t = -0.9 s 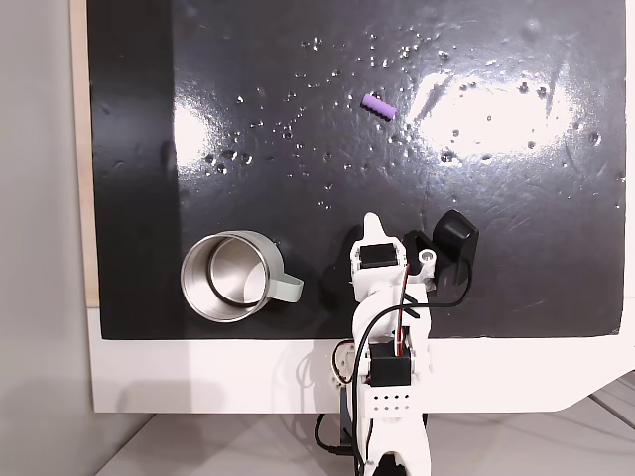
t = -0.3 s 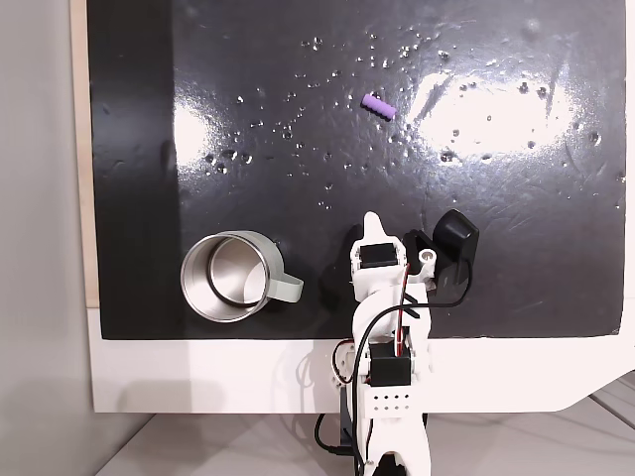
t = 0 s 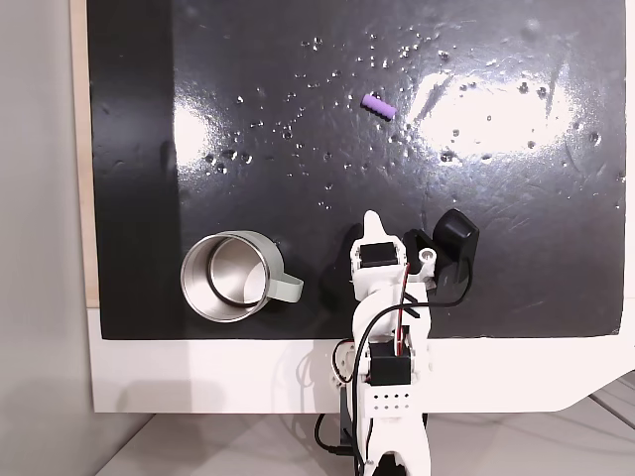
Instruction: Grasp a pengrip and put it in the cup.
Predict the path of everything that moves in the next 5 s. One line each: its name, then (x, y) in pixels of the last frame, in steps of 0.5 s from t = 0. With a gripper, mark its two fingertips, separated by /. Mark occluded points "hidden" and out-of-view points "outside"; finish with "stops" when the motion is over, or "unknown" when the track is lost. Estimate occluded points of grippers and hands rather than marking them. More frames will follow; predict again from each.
gripper: (380, 213)/(380, 213) (386, 201)/(386, 201) (375, 149)/(377, 146) (379, 125)/(396, 101) (378, 111)/(396, 87) (381, 118)/(398, 96) (384, 119)/(395, 104) (386, 122)/(387, 121) (377, 120)/(378, 118) (293, 232)/(292, 230) (243, 258)/(242, 256)

